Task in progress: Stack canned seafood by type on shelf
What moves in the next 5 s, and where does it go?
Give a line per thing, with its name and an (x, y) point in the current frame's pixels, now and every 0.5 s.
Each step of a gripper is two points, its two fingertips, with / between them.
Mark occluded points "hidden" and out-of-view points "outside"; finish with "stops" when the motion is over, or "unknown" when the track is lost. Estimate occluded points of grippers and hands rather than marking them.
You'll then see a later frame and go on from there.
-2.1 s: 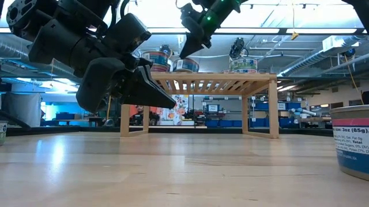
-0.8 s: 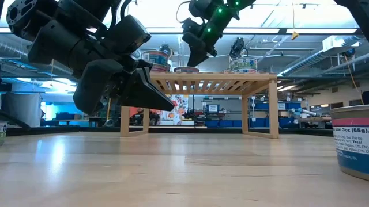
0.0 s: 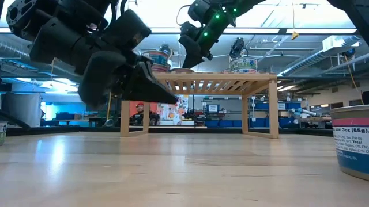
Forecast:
robot's left gripper: (176, 102)/(175, 102) (168, 81)/(168, 81) (164, 82)/(164, 82) (162, 85)/(162, 85) (161, 82)/(161, 82) stops
robot's right gripper: (182, 72)/(182, 72) (180, 71)/(180, 71) (180, 70)/(180, 70) (198, 50)/(198, 51) (230, 29)/(230, 29) (327, 66)/(326, 66) outside outside outside (325, 126)/(325, 126) (312, 103)/(311, 104)

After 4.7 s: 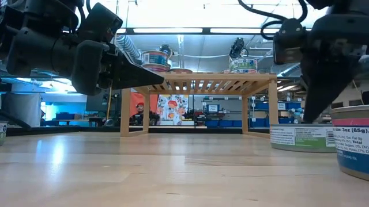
green Bumble Bee tuna can: (305, 138) (294, 138) (283, 138) (277, 138) (271, 138) (247, 137) (244, 136) (243, 136) (233, 137) (224, 137) (224, 137)
robot's left gripper: (162, 80)/(162, 80) (162, 81)/(162, 81) (162, 81)/(162, 81) (192, 82)/(192, 82) (237, 93)/(237, 93) (224, 116)/(225, 116) (217, 123)/(221, 120) (218, 128)/(221, 126) (218, 126)/(219, 126) (217, 98)/(217, 98) (208, 118)/(212, 114)
robot's right gripper: (309, 121)/(309, 122) (330, 109)/(330, 109) (335, 130)/(335, 130) (315, 118)/(315, 118) (326, 131)/(325, 131) (272, 138)/(272, 138) (269, 135)/(268, 135) (266, 132)/(265, 132) (266, 131)/(266, 131) (271, 131)/(270, 131) (270, 130)/(269, 130)

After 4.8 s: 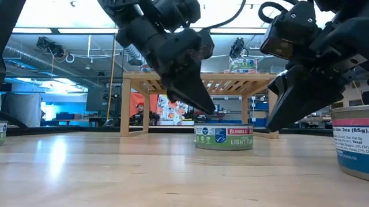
green Bumble Bee tuna can: (224, 137) (224, 137) (218, 137) (208, 137) (208, 137) (209, 136) (209, 136) (208, 136) (208, 136) (211, 137) (214, 137)
robot's left gripper: (211, 114)/(212, 112) (201, 127)/(204, 124) (202, 128)/(203, 128) (209, 112)/(209, 112) (224, 103)/(223, 103) (228, 115)/(227, 114) (223, 123)/(222, 122) (225, 115)/(223, 114) (221, 126)/(219, 125) (219, 127)/(219, 126) (226, 118)/(226, 118)
robot's right gripper: (271, 130)/(270, 130) (270, 130)/(269, 130) (269, 129)/(269, 129) (269, 129)/(269, 129) (265, 128)/(264, 128) (272, 132)/(271, 132) (272, 132)/(271, 132) (326, 121)/(325, 122) (320, 120)/(319, 121) stops

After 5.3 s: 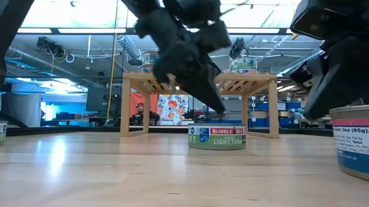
green Bumble Bee tuna can: (217, 136) (217, 136) (217, 136) (217, 136) (217, 136) (217, 136) (217, 136) (219, 137) (221, 137) (219, 130) (216, 120)
robot's left gripper: (223, 111)/(223, 111) (210, 108)/(210, 108) (208, 102)/(208, 102) (193, 103)/(193, 103) (194, 99)/(194, 99) (193, 102)/(193, 102) (193, 102)/(193, 102) (193, 101)/(193, 101) (194, 105)/(194, 105) (206, 126)/(206, 126) (204, 130)/(204, 130)
robot's right gripper: (310, 118)/(309, 118) (257, 97)/(255, 98) (239, 86)/(238, 87) (232, 73)/(228, 76) (213, 89)/(211, 90) (230, 117)/(225, 115) (231, 131)/(229, 129) (231, 116)/(231, 116) (249, 104)/(247, 105) (243, 143)/(242, 142) (227, 108)/(227, 108)

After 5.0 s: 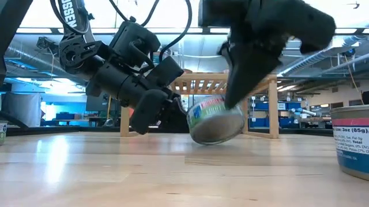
green Bumble Bee tuna can: (216, 120) (214, 119) (213, 119) (215, 118) (224, 119) (227, 119) (223, 106) (215, 84) (208, 59) (202, 38) (206, 51)
robot's left gripper: (204, 130)/(204, 130) (203, 133)/(203, 133) (197, 132)/(197, 132) (170, 123)/(170, 123) (166, 115)/(166, 115) stops
robot's right gripper: (227, 108)/(227, 108) (220, 90)/(220, 90) (224, 91)/(223, 91) (221, 78)/(217, 78) (225, 86)/(216, 84) (232, 100)/(221, 98) (234, 102)/(224, 102) (230, 95)/(222, 94) (209, 38)/(206, 35) (206, 33)/(206, 25) (213, 50)/(212, 43)

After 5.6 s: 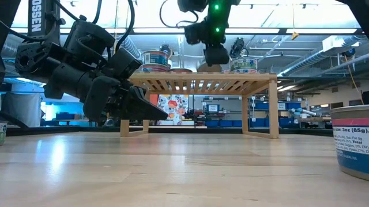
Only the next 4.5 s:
green Bumble Bee tuna can: (209, 68) (211, 73) (210, 74) stops
robot's right gripper: (210, 65)/(208, 59) (211, 73)/(209, 65) (211, 76)/(208, 66) (209, 68)/(209, 61) (205, 65)/(205, 65) (207, 73)/(207, 73) (211, 76)/(211, 76) (214, 74)/(214, 74) (188, 65)/(188, 65) (187, 71)/(187, 71)

